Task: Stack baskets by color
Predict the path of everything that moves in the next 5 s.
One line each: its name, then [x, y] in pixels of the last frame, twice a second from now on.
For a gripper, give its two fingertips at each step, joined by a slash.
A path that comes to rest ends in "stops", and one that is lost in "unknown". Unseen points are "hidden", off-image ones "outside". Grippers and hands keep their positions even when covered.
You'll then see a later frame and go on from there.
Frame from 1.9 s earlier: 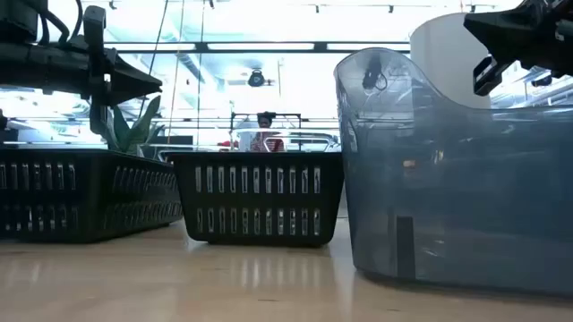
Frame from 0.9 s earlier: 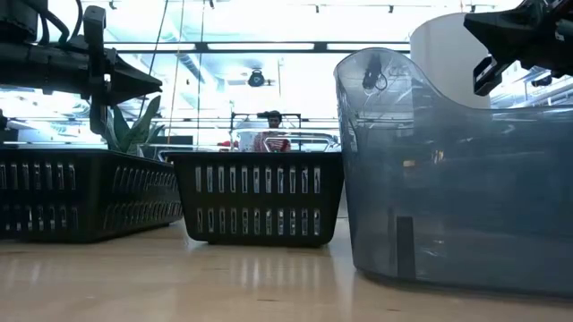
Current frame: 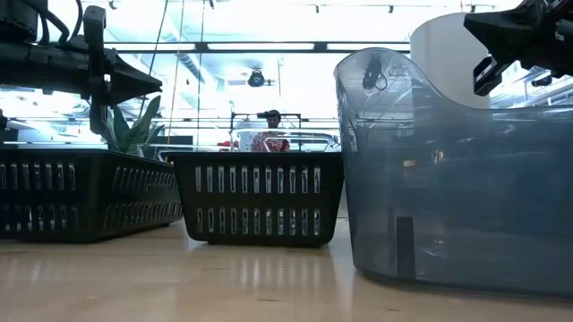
robot's right gripper: [469, 9]/[468, 11] [469, 9]/[468, 11] [469, 9]/[468, 11] [469, 9]/[468, 11] outside outside [448, 7]/[448, 7] [416, 29]/[415, 30] [394, 34]/[393, 49] [397, 83]/[400, 93] [416, 125]/[416, 130]

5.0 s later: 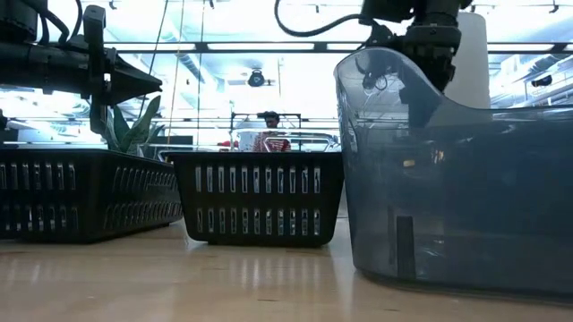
clear plastic bin: [380, 177] [380, 177] [380, 177] [380, 177] [380, 177] [380, 177] [379, 167] [378, 150] [369, 108] [339, 69] [313, 55]
robot's right gripper: [416, 125]/[416, 130] [407, 121]/[402, 124] [406, 147]/[398, 149] [401, 171]/[394, 172] [397, 184]/[394, 185] [394, 184]/[394, 184] [399, 173]/[399, 173] [382, 131]/[382, 131] [364, 79]/[364, 79] [338, 20]/[338, 20] outside

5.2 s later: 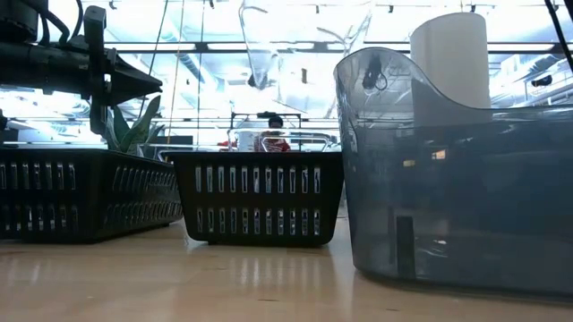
clear plastic bin: [305, 52] [288, 68] [309, 100] [329, 121] [332, 134] [332, 146] stops
clear plastic bin: [292, 174] [292, 174] [302, 174] [325, 174] [330, 174] stops
robot's left gripper: [161, 86]/[162, 83] [161, 87]/[162, 83] [161, 87]/[162, 83] [161, 87]/[162, 83] [161, 86]/[162, 83] [161, 86]/[162, 83] [161, 87]/[162, 83] [162, 77]/[162, 72] [161, 15]/[161, 14] [175, 39]/[175, 38] [203, 99]/[206, 94]
robot's right gripper: outside [275, 21]/[275, 22] [297, 82]/[297, 82] [322, 113]/[322, 114] [326, 113]/[324, 118] [316, 72]/[315, 83] outside/[277, 0] outside outside outside outside

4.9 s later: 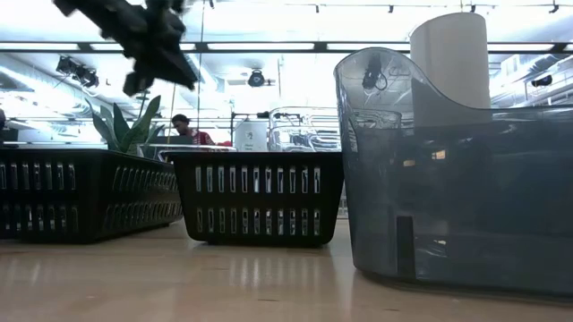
clear plastic bin: [188, 179] [188, 179] [188, 179] [188, 179] [190, 179] [198, 152] [227, 109] [262, 64] [294, 27] [322, 45] [316, 69]
robot's left gripper: [198, 88]/[200, 83] [212, 127]/[219, 115] [204, 159]/[202, 155] [202, 179]/[200, 179] [204, 184]/[204, 184] [208, 156]/[208, 156] [243, 78]/[243, 78] [289, 15]/[289, 15] outside outside [347, 44]/[347, 44]

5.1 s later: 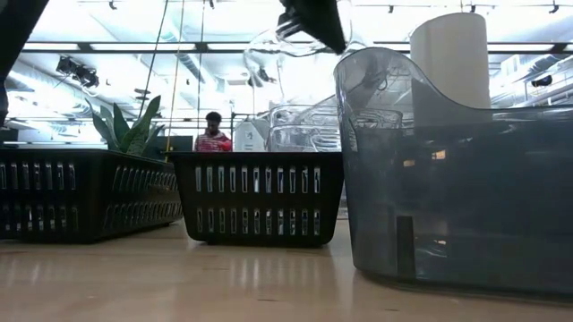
clear plastic bin: [331, 150] [329, 150] [328, 150] [328, 150] [319, 150] [301, 151] [274, 152] stops
clear plastic bin: [330, 174] [328, 174] [327, 174] [327, 174] [319, 174] [301, 174] [274, 174] stops
clear plastic bin: [313, 73] [316, 86] [319, 95] [320, 97] [311, 91] [293, 86] [271, 103] [272, 134] stops
robot's left gripper: [345, 47]/[345, 47] [334, 59]/[336, 57] [336, 57]/[347, 41] [341, 74]/[349, 62] [338, 81]/[338, 81] [304, 70]/[304, 70] [284, 82]/[285, 79] [266, 76]/[267, 68] [260, 9]/outside [245, 50]/[239, 39] [109, 58]/[104, 53]

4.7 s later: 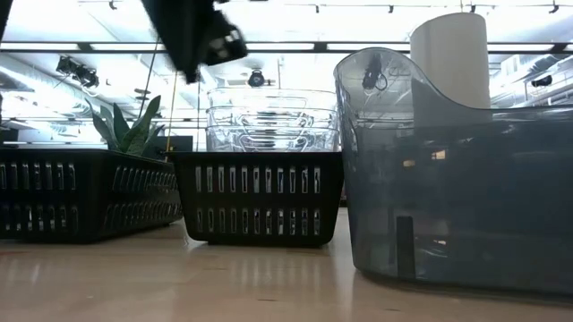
black slotted basket: [79, 194] [79, 194] [79, 194] [82, 191] [103, 141] [230, 49] [250, 87] [237, 157] [232, 184] stops
black slotted basket: [258, 198] [258, 198] [258, 198] [258, 198] [258, 198] [258, 198] [248, 197] [235, 197] [230, 197] stops
robot's left gripper: [190, 80]/[183, 73] [88, 55]/[74, 40] [110, 140]/[47, 119] [81, 207]/[47, 212] [115, 136]/[114, 136] outside [278, 62]/[278, 61] [249, 96]/[250, 87] [200, 83]/[194, 61] [52, 89]/[41, 84] [79, 116]/[73, 113]

